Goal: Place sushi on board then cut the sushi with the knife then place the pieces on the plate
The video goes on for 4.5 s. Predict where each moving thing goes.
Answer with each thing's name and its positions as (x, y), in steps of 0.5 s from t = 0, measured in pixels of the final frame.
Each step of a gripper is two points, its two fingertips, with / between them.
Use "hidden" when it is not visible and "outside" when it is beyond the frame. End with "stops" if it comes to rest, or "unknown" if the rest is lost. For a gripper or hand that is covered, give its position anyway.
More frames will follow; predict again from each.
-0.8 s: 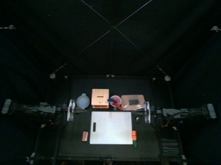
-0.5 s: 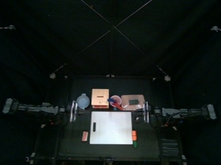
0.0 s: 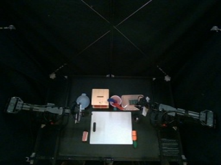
dark green sushi roll: (134, 102) (134, 102) (134, 102) (134, 102) (134, 102) (134, 101) (134, 108) (132, 115) (128, 121) (125, 125)
robot's right gripper: (134, 107)/(135, 104) (133, 106)/(134, 98) (133, 105)/(133, 98) (132, 105)/(132, 99) (132, 105)/(132, 100) (133, 105)/(135, 99) (133, 114)/(135, 109) (131, 119)/(133, 114) (127, 125)/(128, 120) (121, 130)/(124, 125)

